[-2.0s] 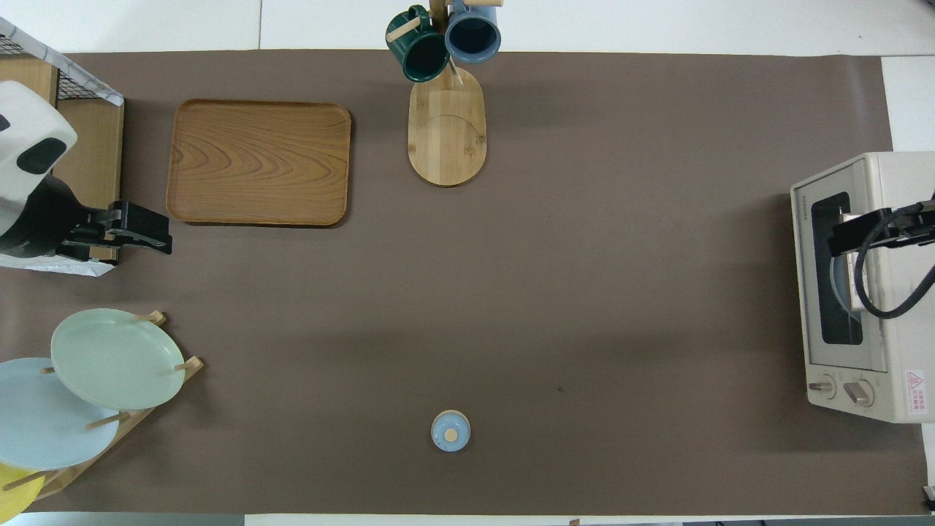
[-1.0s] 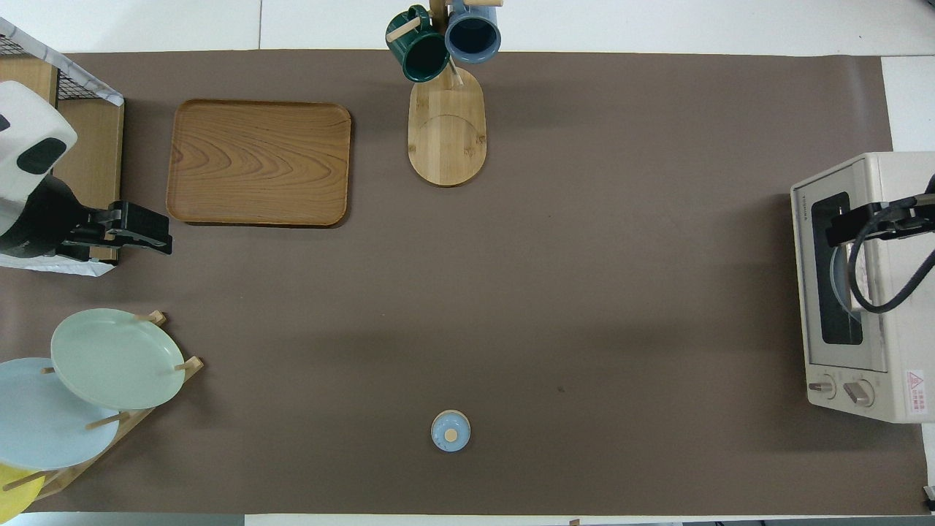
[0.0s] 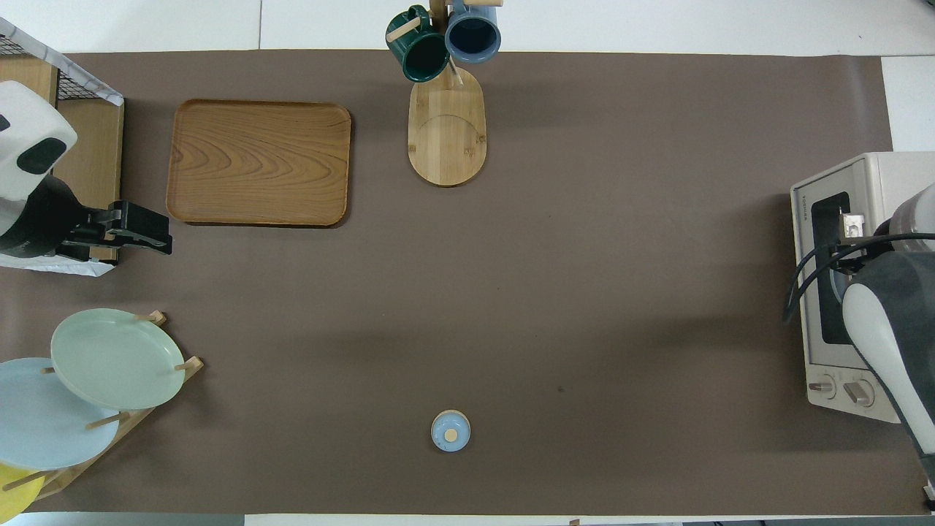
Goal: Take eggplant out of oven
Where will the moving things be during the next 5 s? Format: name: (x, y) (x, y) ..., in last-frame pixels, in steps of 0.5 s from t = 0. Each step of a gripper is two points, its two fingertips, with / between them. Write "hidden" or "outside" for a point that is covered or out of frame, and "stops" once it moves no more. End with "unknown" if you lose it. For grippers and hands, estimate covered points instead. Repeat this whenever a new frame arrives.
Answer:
toaster oven door: (839, 267) (835, 267) (816, 268) (784, 271) (763, 273) stops
light blue plate: (868, 278) (868, 278) hidden hidden hidden (868, 278) (868, 278) hidden hidden (871, 285) (656, 289)
robot's right gripper: (860, 271)/(859, 271) (866, 276)/(865, 276) (823, 274)/(823, 274) (745, 270)/(744, 270) (707, 272)/(707, 272) (672, 264)/(671, 264) (712, 260)/(693, 259) (786, 276)/(754, 276) (779, 283)/(764, 283) (747, 271)/(746, 271) (577, 273)/(575, 273)

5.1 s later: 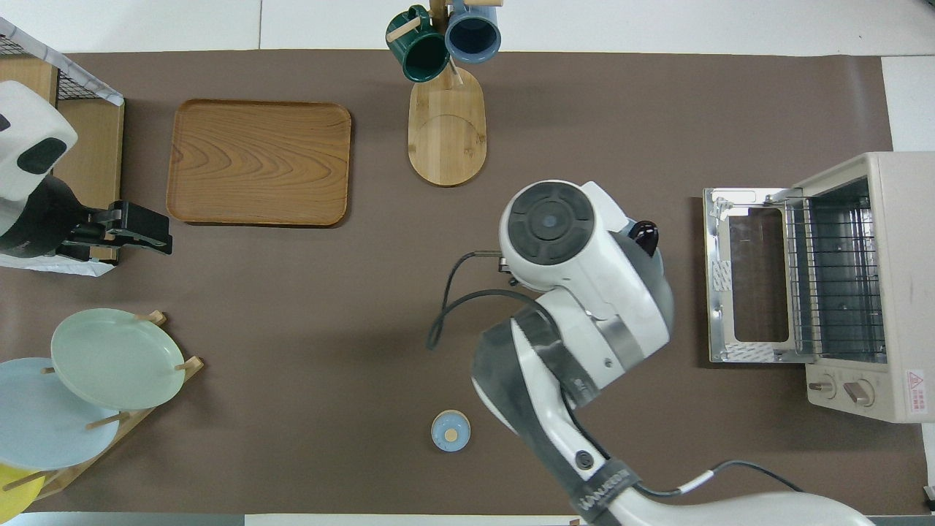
toaster oven door: (757, 275) (757, 275) (757, 275) (757, 275) (757, 275) (757, 275) (785, 272) (819, 269) (839, 267) stops
light blue plate: (617, 289) (475, 291) stops
dark purple eggplant: (628, 267) (496, 300) (492, 300) stops
robot's left gripper: (163, 243)/(85, 251) (163, 243)/(85, 251) (163, 243)/(85, 251) (156, 242)/(78, 251) (227, 240)/(152, 240) (415, 251)/(354, 244) (507, 286)/(455, 272) (508, 293)/(459, 275) (506, 295)/(458, 277) (505, 296)/(459, 278) (501, 295)/(468, 282)
robot's right gripper: (548, 274)/(547, 273) (425, 283)/(424, 283) (437, 263)/(414, 257) (565, 240)/(547, 239) (656, 268)/(646, 268) (700, 274)/(689, 274) (704, 274)/(702, 274) (760, 265)/(760, 266) (854, 259)/(852, 259) (875, 235)/(854, 236) (897, 238)/(820, 239)

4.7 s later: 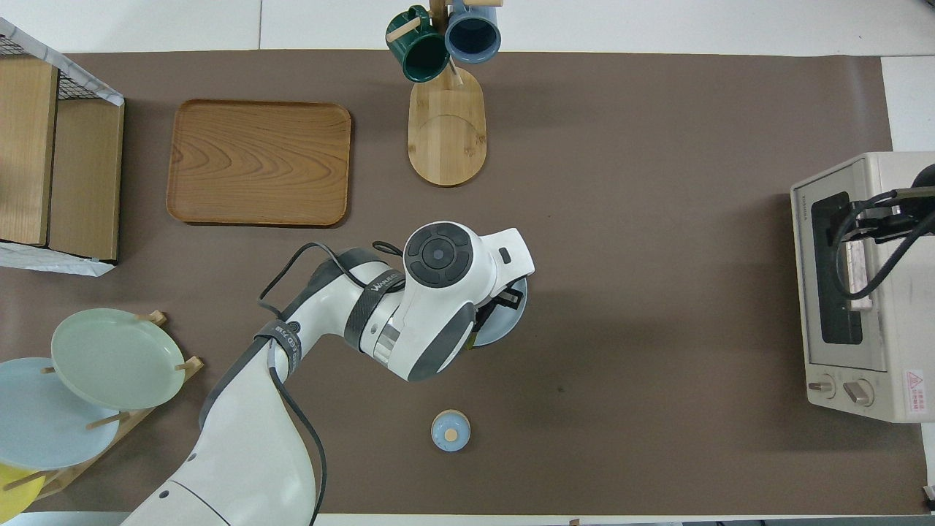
dark purple eggplant: (489, 301) (485, 300) (475, 296) (384, 239) (250, 163) (251, 151) stops
robot's left gripper: (505, 296)/(462, 280) (499, 294)/(470, 283) (490, 288)/(469, 281) (389, 214)/(365, 213) (257, 153)/(236, 157) (258, 142)/(238, 145) (266, 141)/(220, 147) (216, 130)/(158, 138) (151, 171)/(79, 178) (147, 231)/(73, 237) (147, 251)/(71, 257)
robot's right gripper: (877, 235)/(834, 237) (905, 243)/(826, 242) (891, 246)/(812, 247) (905, 247)/(826, 247) stops

